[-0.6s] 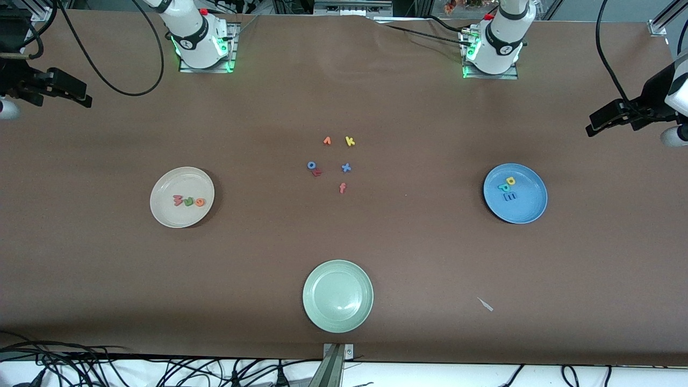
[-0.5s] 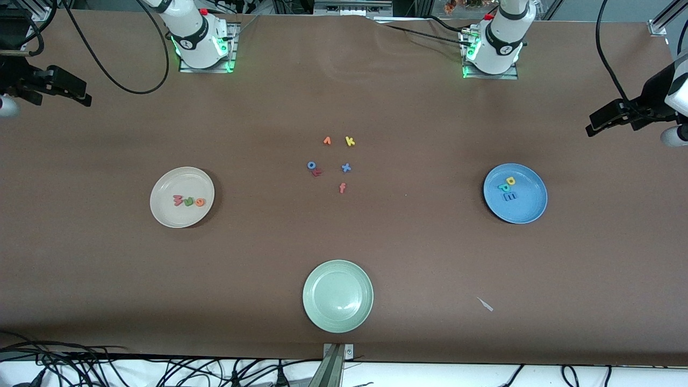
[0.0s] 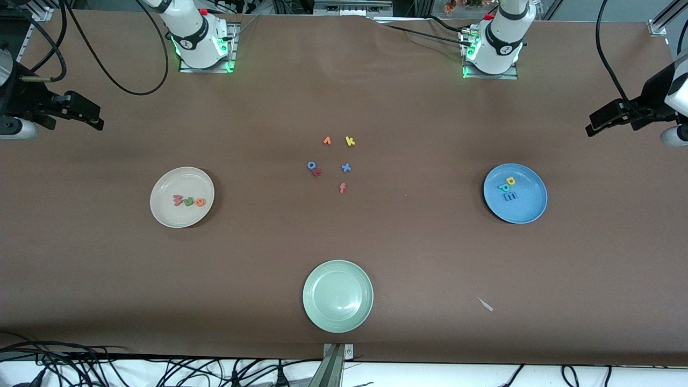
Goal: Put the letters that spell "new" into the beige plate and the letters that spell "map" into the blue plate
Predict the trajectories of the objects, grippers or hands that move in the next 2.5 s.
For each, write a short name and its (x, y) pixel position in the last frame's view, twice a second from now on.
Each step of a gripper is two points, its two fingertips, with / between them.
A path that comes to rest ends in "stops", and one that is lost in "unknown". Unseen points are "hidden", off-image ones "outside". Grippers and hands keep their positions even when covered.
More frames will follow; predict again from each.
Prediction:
robot's right gripper: (57, 126)/(100, 126) (58, 132)/(103, 131) (60, 133)/(104, 132) (64, 136)/(108, 135) stops

